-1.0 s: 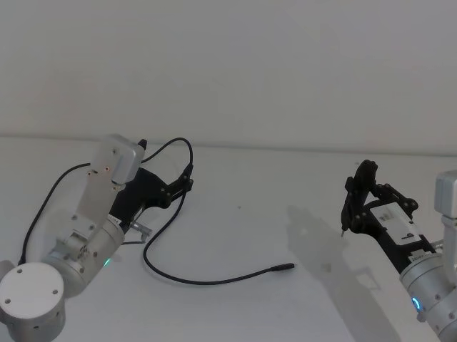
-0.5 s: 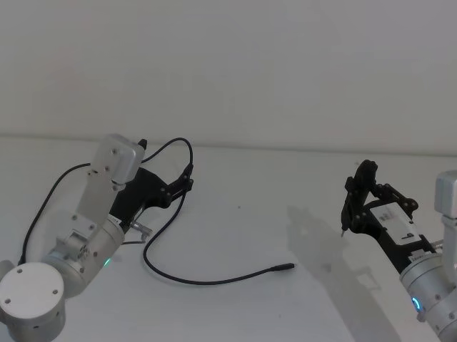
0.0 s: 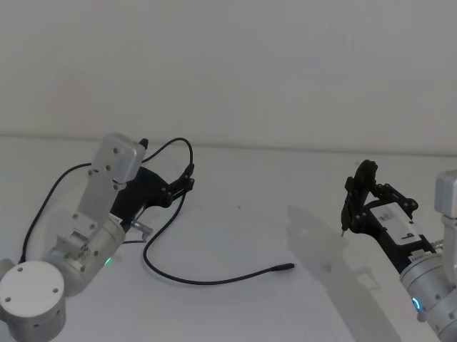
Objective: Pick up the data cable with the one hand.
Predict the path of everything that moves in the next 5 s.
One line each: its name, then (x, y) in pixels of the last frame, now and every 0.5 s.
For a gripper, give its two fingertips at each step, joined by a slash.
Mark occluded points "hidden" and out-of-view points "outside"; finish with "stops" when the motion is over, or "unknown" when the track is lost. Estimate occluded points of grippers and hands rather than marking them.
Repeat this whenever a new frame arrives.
robot's left gripper: (145, 142)/(189, 167) (169, 136)/(211, 165) (198, 133)/(233, 171) (222, 136)/(246, 184) (225, 159)/(238, 211) (220, 191)/(231, 241) (225, 214)/(236, 263) (225, 223)/(234, 273) (231, 233)/(239, 282) (231, 243)/(240, 291) (230, 247)/(240, 294)

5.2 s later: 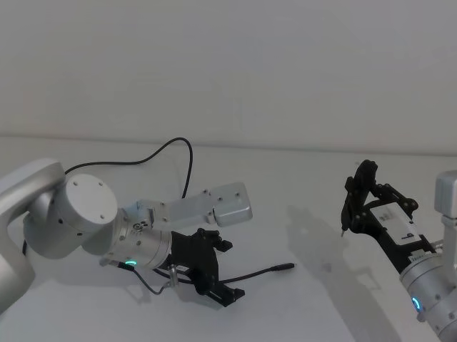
black data cable: (154, 213) (154, 213) (153, 211) (153, 210) (155, 207) (163, 197) (168, 192) (173, 187) stops
black test pen: (357, 195) (357, 195) (357, 195) (357, 195) (359, 187) (365, 160) (364, 149) (363, 138) (364, 133) (367, 133) (371, 133)
robot's left gripper: (229, 247)/(240, 294) (231, 253)/(239, 287) (233, 262)/(236, 276) (233, 267)/(234, 270) (235, 262)/(236, 265) (251, 229)/(252, 231) (265, 207)/(266, 209) (269, 200)/(270, 203) stops
robot's right gripper: (351, 177)/(364, 174) (351, 177)/(364, 174) (351, 177)/(364, 174) (351, 177)/(364, 174) (353, 172)/(366, 169) (363, 136)/(377, 134) (361, 118)/(374, 116) (357, 113)/(371, 111) (358, 110)/(371, 108) (361, 109)/(375, 107) (366, 110)/(379, 108)

